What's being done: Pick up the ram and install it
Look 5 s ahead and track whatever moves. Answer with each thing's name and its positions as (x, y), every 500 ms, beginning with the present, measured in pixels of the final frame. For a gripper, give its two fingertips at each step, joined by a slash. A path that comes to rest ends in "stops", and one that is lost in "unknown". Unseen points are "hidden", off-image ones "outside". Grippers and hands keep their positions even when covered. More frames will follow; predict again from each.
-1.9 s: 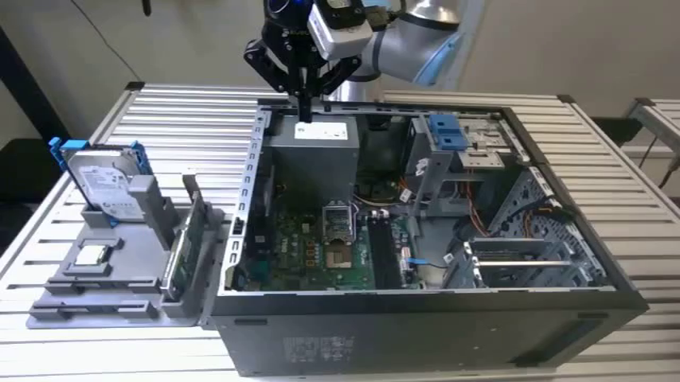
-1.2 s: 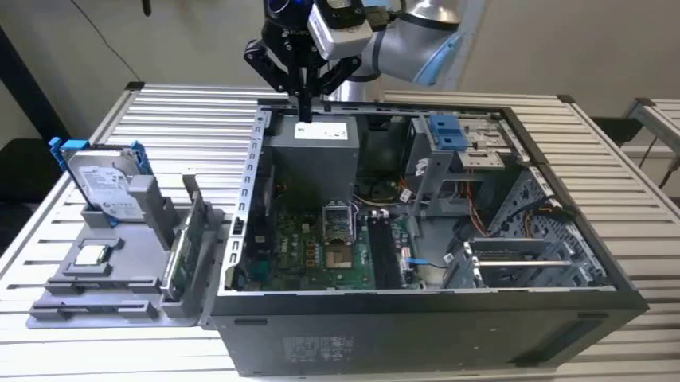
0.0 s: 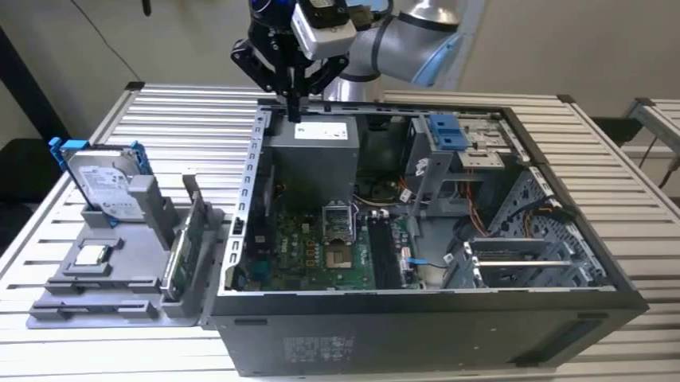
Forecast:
gripper: (296, 121)/(296, 121) (289, 121)/(289, 121) (284, 121)/(283, 121) (278, 122)/(278, 122) (272, 122)/(272, 122) (268, 122)/(268, 122) (262, 122)/(261, 122) (254, 122)/(253, 122) (247, 123)/(247, 123) (242, 124)/(241, 124) (236, 124)/(235, 124)

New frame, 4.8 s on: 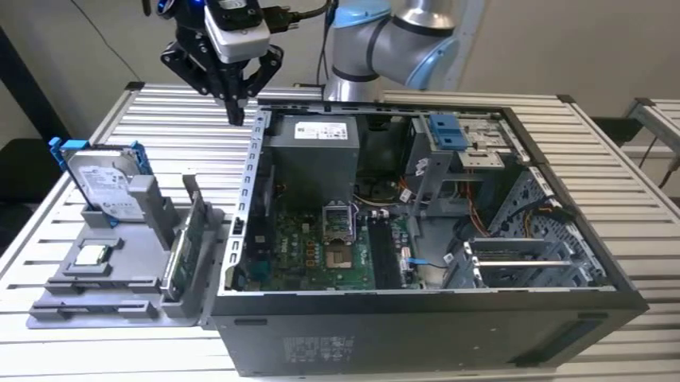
gripper: (238, 124)/(238, 124) (232, 124)/(231, 124) (225, 124)/(225, 124) (219, 125)/(219, 125) (213, 125)/(213, 125) (208, 125)/(207, 125) (202, 125)/(202, 125) (196, 126)/(196, 126) (189, 126)/(189, 126) (180, 127)/(179, 127) (170, 127)/(170, 127)

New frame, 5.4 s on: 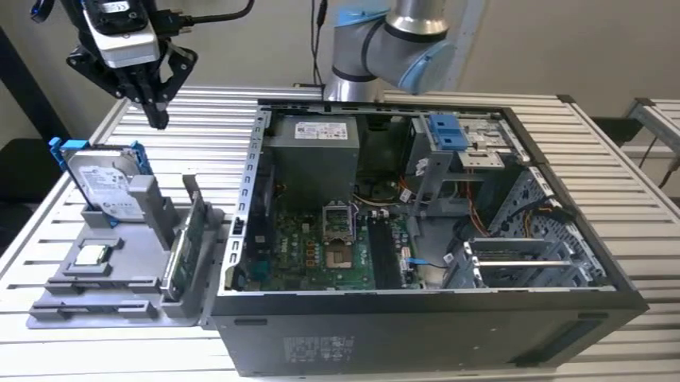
gripper: (162, 128)/(161, 128) (149, 128)/(149, 128) (138, 128)/(137, 128) (129, 129)/(128, 129) (122, 129)/(121, 129) (116, 130)/(116, 130) (111, 130)/(110, 130) (106, 131)/(105, 131) (101, 131)/(100, 131) (95, 132)/(95, 132) (89, 133)/(89, 133)

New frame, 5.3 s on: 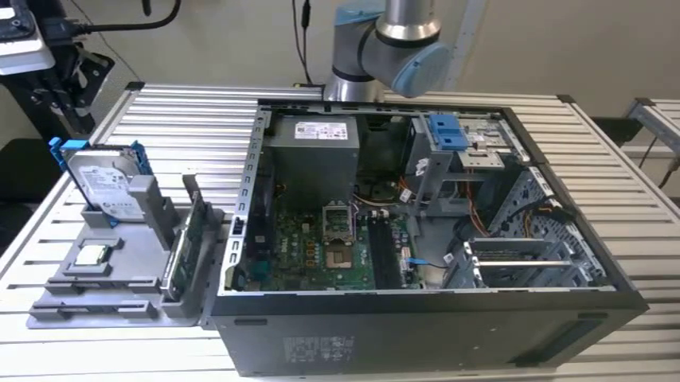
gripper: (86, 133)/(86, 133) (81, 134)/(81, 134) (76, 134)/(76, 134) (69, 134)/(69, 134) (68, 136)/(67, 136) (67, 139)/(66, 139) (67, 143)/(66, 143) (70, 147)/(70, 147) (69, 153)/(69, 153) (68, 159)/(67, 159) (66, 164)/(66, 164)

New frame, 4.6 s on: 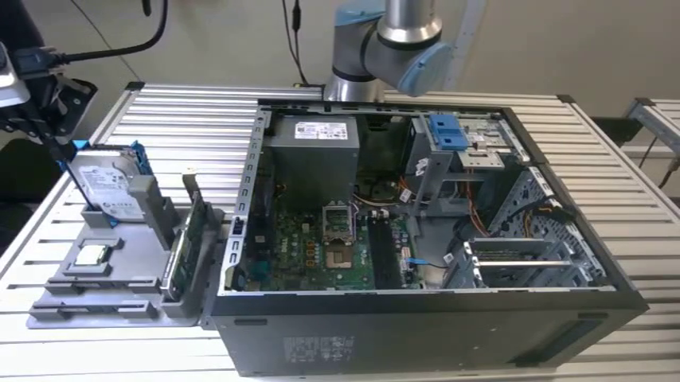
gripper: (68, 160)/(67, 160) (66, 165)/(65, 165) (64, 169)/(63, 169) (62, 174)/(62, 174) (60, 178)/(60, 178) (58, 183)/(57, 183) (55, 189)/(55, 189) (54, 195)/(53, 195) (53, 200)/(53, 200) (52, 206)/(51, 206) (50, 213)/(49, 213)

